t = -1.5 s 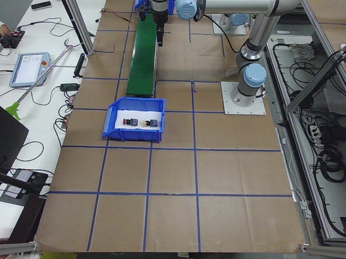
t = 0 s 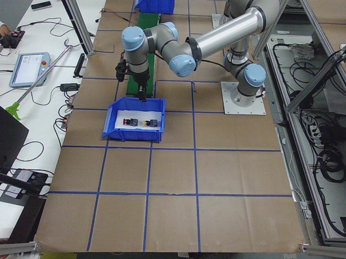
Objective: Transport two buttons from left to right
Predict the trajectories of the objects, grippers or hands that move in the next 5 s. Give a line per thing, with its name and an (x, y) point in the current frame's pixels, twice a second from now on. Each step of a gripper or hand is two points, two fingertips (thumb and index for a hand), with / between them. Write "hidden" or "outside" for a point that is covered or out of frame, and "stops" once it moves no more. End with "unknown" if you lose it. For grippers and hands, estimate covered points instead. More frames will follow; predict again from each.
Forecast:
yellow push button: (150, 123) (150, 123) (150, 123) (150, 123) (150, 123) (149, 121) (148, 120) (145, 108) (139, 88) (134, 67) (138, 74)
robot's left gripper: (145, 100)/(146, 85) (143, 114)/(144, 99) (145, 121)/(146, 107) (151, 127)/(152, 113) (153, 129)/(154, 116) (153, 128)/(153, 118) (152, 125)/(152, 120) (148, 118)/(148, 112) (137, 97)/(138, 91) (136, 73)/(138, 68) (141, 76)/(142, 71)

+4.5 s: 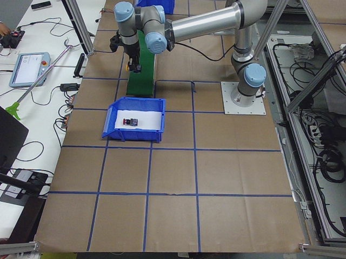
yellow push button: (134, 67) (138, 74) (140, 77) (142, 77) (142, 74) (142, 72) (142, 70) hidden hidden hidden (144, 58)
human hand: (6, 34)/(11, 32) outside outside outside outside outside outside outside (18, 20)/(21, 20) (20, 17)/(23, 16) (21, 14)/(25, 12)
robot's left gripper: (136, 73)/(138, 68) (141, 76)/(142, 71) (144, 80)/(145, 76) (143, 79)/(143, 72) (139, 68)/(140, 57) (138, 61)/(139, 50) (135, 75)/(137, 63) (134, 98)/(137, 85) (132, 111)/(134, 97) (129, 121)/(132, 107) (129, 127)/(132, 114)

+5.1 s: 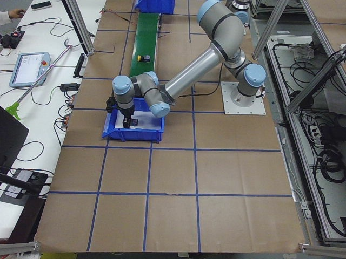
yellow push button: (144, 58) (144, 56) (144, 54) (145, 51) (145, 49) (145, 46) (145, 45) hidden hidden hidden hidden
red push button: (130, 122) (131, 118) (131, 114) (131, 104) (132, 89) (133, 74) (134, 65) (138, 68) (139, 73) (141, 78) (141, 78)
robot's left gripper: (129, 128)/(132, 114) (130, 127)/(132, 116) (131, 123)/(132, 117) (131, 110)/(132, 103) (130, 95)/(132, 89) (130, 75)/(133, 69) (134, 66)/(137, 61) (138, 72)/(140, 67) (140, 80)/(142, 76) (141, 82)/(142, 77) (136, 80)/(139, 70)
robot's right gripper: outside outside outside outside outside outside outside outside outside (158, 1)/outside (145, 6)/outside

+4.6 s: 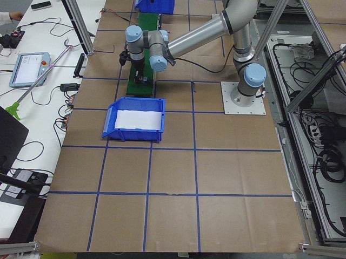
yellow push button: hidden (146, 34) (147, 33) (147, 30) (147, 28) (148, 27) (148, 25) hidden hidden hidden hidden
red push button: (141, 80) (141, 78) (142, 75) (142, 72) (143, 69) (143, 66) (143, 64) (143, 62) (144, 60) (144, 58) (144, 56)
robot's left gripper: (141, 82)/(142, 77) (135, 78)/(138, 67) (141, 63)/(144, 52) (157, 50)/(159, 39) (165, 48)/(167, 37) stops
robot's right gripper: (154, 2)/outside (144, 8)/(144, 1) (144, 16)/(145, 9) (145, 20)/(145, 13) (146, 24)/(146, 17) (146, 28)/(147, 21) (147, 29)/(148, 23) (147, 20)/(148, 17) (141, 1)/outside outside outside

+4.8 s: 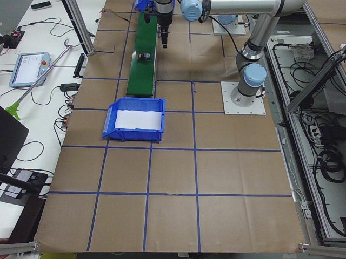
red push button: (144, 57) (144, 55) (145, 52) (145, 50) (145, 48) (145, 46) (145, 44) (145, 43) (146, 40) (146, 38) (146, 36)
robot's right gripper: outside outside outside (163, 2)/outside (165, 3)/(164, 1) (164, 2)/outside outside outside outside (147, 2)/outside (148, 9)/(149, 2)

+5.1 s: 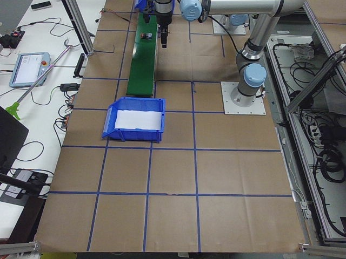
red push button: (146, 36) (147, 34) (147, 32) (147, 30) (147, 28) (147, 26) (148, 25) hidden hidden hidden hidden
robot's right gripper: (148, 10)/(149, 3) (150, 15)/(151, 8) (150, 19)/(151, 12) (149, 21)/(150, 14) (148, 25)/(150, 19) (148, 29)/(149, 23) (149, 26)/(149, 23) (146, 3)/(146, 0) outside outside outside

